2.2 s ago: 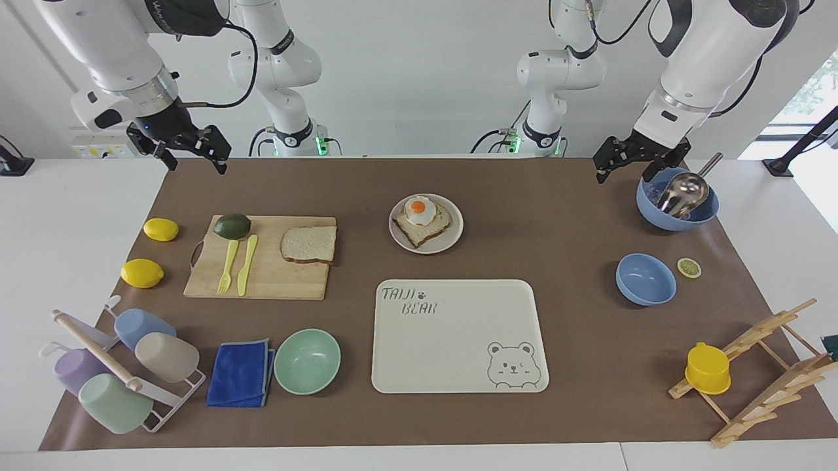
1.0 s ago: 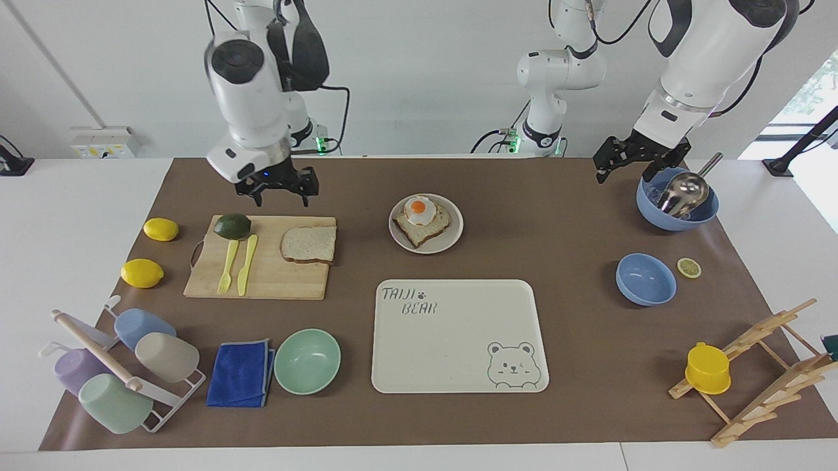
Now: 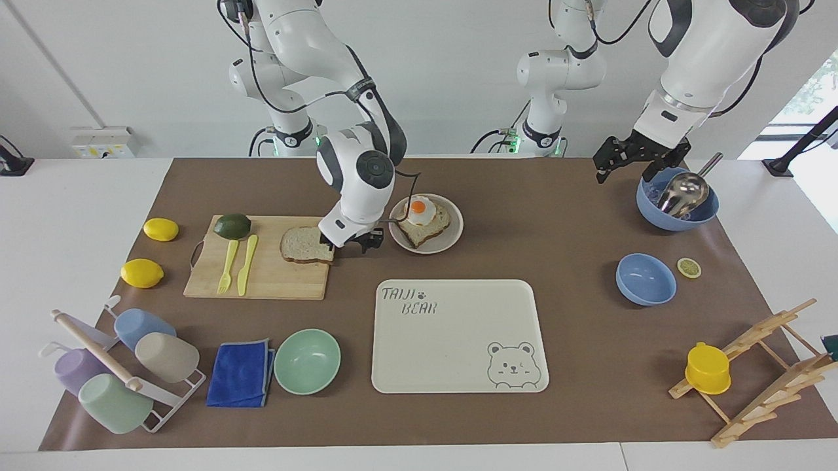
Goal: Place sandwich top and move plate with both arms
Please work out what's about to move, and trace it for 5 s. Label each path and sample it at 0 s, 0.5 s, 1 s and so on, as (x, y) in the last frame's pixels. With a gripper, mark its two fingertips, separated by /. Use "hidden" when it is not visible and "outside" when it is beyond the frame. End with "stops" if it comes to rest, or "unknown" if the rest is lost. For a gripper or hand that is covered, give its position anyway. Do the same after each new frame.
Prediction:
plain bread slice: (309, 243) (309, 243) (309, 243) (310, 244) (323, 239) (365, 223) (407, 214) (417, 216) stops
robot's right gripper: (331, 248)/(361, 251) (321, 248)/(347, 251) (316, 246)/(341, 249) (321, 245)/(332, 246) (333, 238)/(339, 238) (379, 212)/(383, 212) (428, 203)/(432, 203) (433, 212)/(437, 212) (422, 211)/(449, 211) (313, 193)/(356, 194) (219, 196)/(265, 198)

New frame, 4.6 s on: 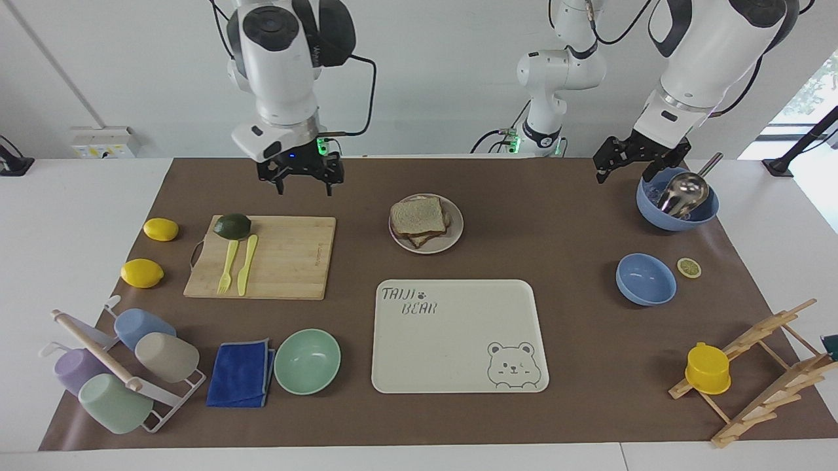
robot's right gripper: (283, 191)/(328, 193) (216, 196)/(262, 199) (206, 190)/(251, 193) (196, 187)/(241, 189) (195, 187)/(239, 190) (192, 187)/(236, 190) (171, 180)/(216, 183) stops

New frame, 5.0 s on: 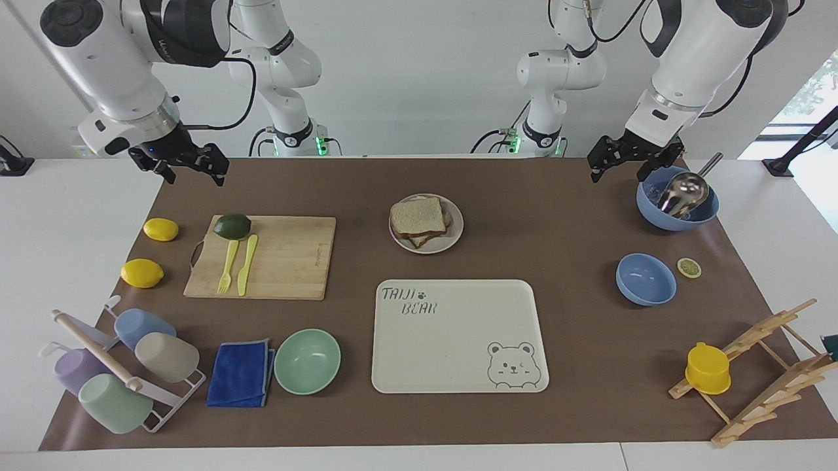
robot's left gripper: (597, 179)/(640, 177) (597, 179)/(640, 177) (597, 179)/(639, 178) (513, 204)/(551, 206) (465, 218)/(500, 221) (456, 221)/(487, 223) (455, 221)/(481, 222) (453, 224)/(476, 225) (453, 225)/(468, 226) (458, 225)/(460, 225) (459, 226)/(461, 226)

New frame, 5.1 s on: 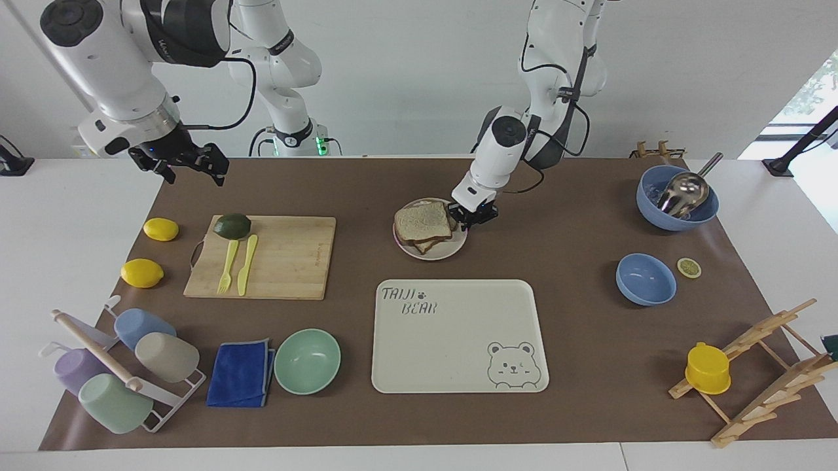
plain bread slice: (423, 222) (435, 235) (450, 253) (462, 298) (457, 329) stops
round white plate: (431, 229) (446, 238) (462, 254) (473, 299) (468, 330) (463, 339) stops
bread slice with egg topping: (427, 229) (442, 239) (458, 255) (469, 300) (464, 330) (459, 339) stops
fried egg: hidden hidden (450, 241) (458, 280) (451, 309) (446, 319) stops
robot's left gripper: (461, 228)/(463, 228) (484, 232)/(486, 232) (497, 244)/(499, 244) (516, 284)/(518, 284) (510, 323)/(512, 323) (498, 325)/(500, 324) (499, 323)/(505, 322) (521, 314)/(553, 312) (591, 269)/(632, 266) (604, 202)/(646, 200) (600, 171)/(640, 168)

